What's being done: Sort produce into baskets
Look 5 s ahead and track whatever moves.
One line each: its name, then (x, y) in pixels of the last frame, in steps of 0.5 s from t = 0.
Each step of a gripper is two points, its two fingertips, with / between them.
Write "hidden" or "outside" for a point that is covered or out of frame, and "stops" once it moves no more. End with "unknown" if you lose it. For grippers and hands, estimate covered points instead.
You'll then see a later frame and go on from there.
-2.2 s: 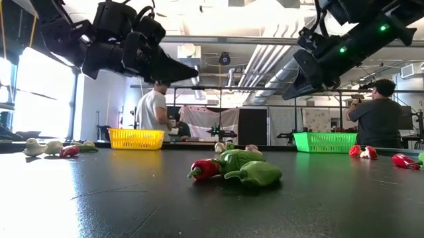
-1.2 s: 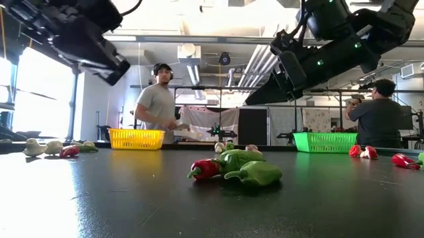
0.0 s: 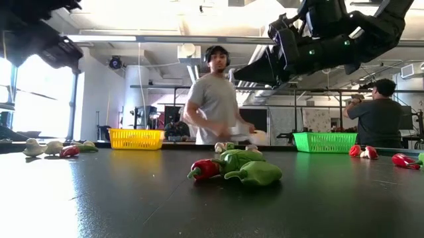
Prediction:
small brown mushroom: hidden hidden hidden hidden hidden hidden hidden (120, 110) (143, 117) (138, 130) hidden
left gripper: (56, 67)/(53, 66) (18, 95)/(13, 93) outside outside outside outside outside (117, 109)/(122, 106) (140, 117)/(144, 113) (137, 131)/(141, 122) (142, 125)/(150, 102)
right gripper: (233, 75)/(235, 78) (235, 81)/(236, 85) (235, 82)/(237, 86) (235, 83)/(237, 87) (236, 86)/(237, 90) (237, 87)/(238, 91) (237, 87)/(238, 91) (238, 91)/(240, 95) stops

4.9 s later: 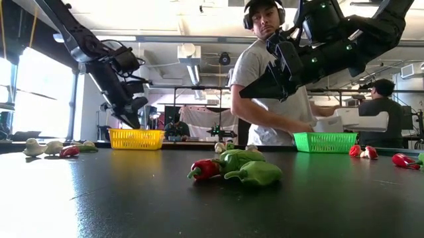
left gripper: (138, 129)/(148, 100) (158, 110)/(158, 107) (159, 78)/(159, 75) (160, 66)/(160, 64) (160, 68)/(160, 65) (159, 72)/(159, 69) stops
right gripper: (239, 93)/(240, 97) (237, 91)/(238, 95) (233, 110)/(242, 113) (230, 127)/(242, 130) (229, 144)/(241, 144) (231, 148)/(236, 148) (232, 120)/(235, 121) (230, 124)/(237, 125) (227, 138)/(238, 138) (223, 141)/(237, 141) (217, 142)/(231, 144)

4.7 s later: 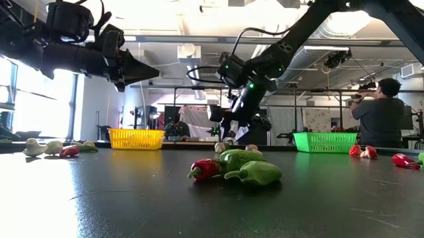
small green pepper: (227, 146) (224, 146) (201, 147) (201, 147) (201, 147) (201, 147) (198, 147) (195, 147) (197, 131) (212, 100) (234, 73)
right gripper: (221, 140)/(235, 140) (216, 144)/(229, 146) (219, 145)/(228, 149) (211, 141)/(218, 144) (203, 137)/(208, 139) (195, 133)/(199, 134) (195, 138)/(198, 139) (194, 144)/(197, 145) (198, 129)/(201, 130) (213, 97)/(216, 98) (235, 68)/(239, 69)

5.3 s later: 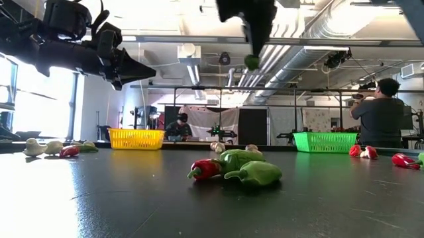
small green pepper: (252, 62) (388, 40) hidden hidden hidden hidden hidden hidden hidden hidden hidden
left gripper: (156, 74)/(156, 71) (156, 74)/(156, 71) (156, 74)/(156, 71) (156, 74)/(156, 71) (156, 74)/(156, 71) (155, 75)/(155, 72) (155, 77)/(155, 74) (156, 83)/(156, 80) (157, 86)/(157, 83) (157, 89)/(157, 86) (155, 92)/(155, 89)
right gripper: (253, 56)/(257, 56) (392, 32)/(401, 32) outside outside outside outside (391, 93)/(397, 93) (325, 91)/(331, 94) (276, 108)/(289, 113) (251, 122)/(264, 127) (243, 134)/(251, 138)

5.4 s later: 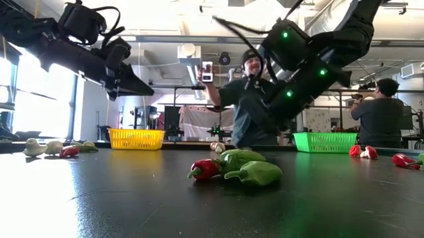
beige mushroom: (243, 146) (211, 96) (199, 55) (197, 30) (198, 17) (199, 12) (202, 9) (196, 3) (194, 2) (193, 3) (193, 11)
left gripper: (153, 94)/(154, 91) (155, 85)/(155, 82) (163, 67)/(163, 64) (183, 49)/(183, 43) (197, 37)/(195, 28) (199, 26)/(197, 12) (203, 23)/(200, 8) (210, 22)/(199, 7) (212, 20)/(198, 7) (210, 21)/(198, 9) (210, 26)/(196, 15)
right gripper: (237, 143)/(241, 147) (206, 93)/(209, 96) (195, 51)/(197, 54) (193, 24)/(195, 27) (194, 10)/(196, 13) (195, 5)/(197, 9) (198, 3)/(200, 6) (192, 0)/(194, 3) (190, 0)/(192, 3) (191, 0)/(190, 5) (207, 0)/(201, 8)

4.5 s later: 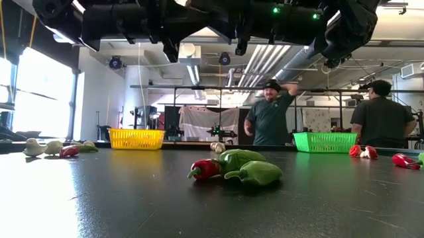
beige mushroom: (193, 3) (193, 11) (164, 71) (148, 96) hidden hidden hidden hidden hidden hidden hidden
left gripper: (210, 21)/(198, 9) (210, 26)/(196, 15) (172, 87)/(162, 72) (152, 110)/(152, 83) (142, 120)/(147, 90) (153, 110)/(148, 77) (152, 99)/(152, 96) (140, 81)/(140, 78) (129, 85)/(129, 82) (117, 103)/(118, 100) (105, 122)/(107, 119)
right gripper: (191, 0)/(190, 5) (207, 0)/(201, 8) (193, 28)/(200, 41) (193, 31)/(200, 44) (193, 33)/(200, 46) (195, 42)/(200, 50) (196, 55)/(197, 59) (199, 62)/(201, 66) (204, 68)/(206, 72) (210, 73)/(211, 77) (215, 77)/(217, 82)

